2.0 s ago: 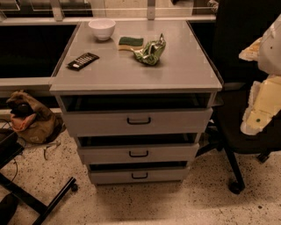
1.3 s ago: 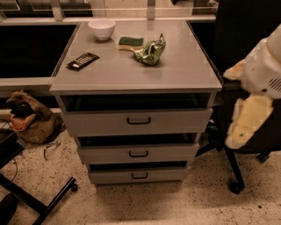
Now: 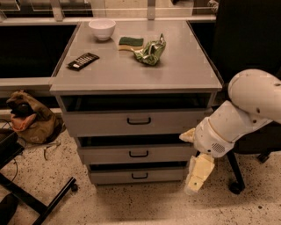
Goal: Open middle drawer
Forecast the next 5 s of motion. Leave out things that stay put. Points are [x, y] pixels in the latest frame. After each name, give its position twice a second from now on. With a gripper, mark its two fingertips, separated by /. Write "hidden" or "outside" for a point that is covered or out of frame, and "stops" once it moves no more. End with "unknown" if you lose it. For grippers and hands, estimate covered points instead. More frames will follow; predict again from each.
robot gripper: [180, 137]/[187, 192] [173, 154]/[182, 210] [169, 161]/[174, 218] [167, 155]/[169, 210] [165, 149]/[164, 202] [165, 144]/[161, 196] [166, 143]/[161, 195] [164, 150]/[158, 199] [162, 157]/[155, 202] [160, 154]/[153, 198] [158, 150]/[152, 192]

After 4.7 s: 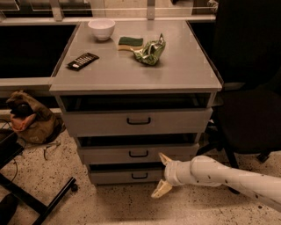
grey drawer with black handle: [138, 149] [138, 149] [138, 149] [138, 149] [138, 149] [138, 149] [138, 150] [138, 152] [138, 155] [138, 157] [139, 161]
robot gripper: [159, 153]/[153, 196] [157, 148]/[151, 190] [154, 142]/[149, 184] [153, 139]/[149, 180] [154, 140]/[149, 182] [154, 141]/[150, 183] [155, 142]/[150, 185] [155, 145]/[151, 188] [155, 149]/[151, 192] [154, 153]/[152, 197] [159, 165]/[156, 211]

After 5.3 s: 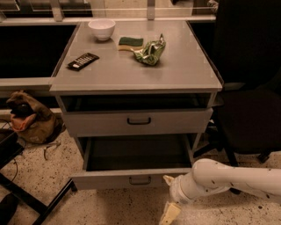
robot gripper: [164, 177]/[161, 223] [164, 180]/[163, 223] [164, 184]/[165, 223] [168, 172]/[165, 222] [165, 164]/[162, 214] [161, 162]/[158, 211] [159, 163]/[155, 211] [154, 162]/[151, 209] [149, 159]/[148, 207] [146, 158]/[145, 205] [148, 159]/[146, 204]

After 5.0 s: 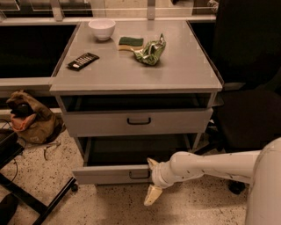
grey drawer with black handle: [139, 161] [139, 163] [140, 164] [140, 163] [140, 163] [140, 162] [140, 161] [140, 165] [140, 168] stops
robot gripper: [148, 159]/[146, 204] [151, 165]/[148, 213] [154, 171]/[150, 221] [152, 165]/[149, 215] [151, 160]/[148, 208] [149, 158]/[146, 203] [149, 159]/[147, 203] [151, 164]/[149, 210] [154, 171]/[151, 217] stops

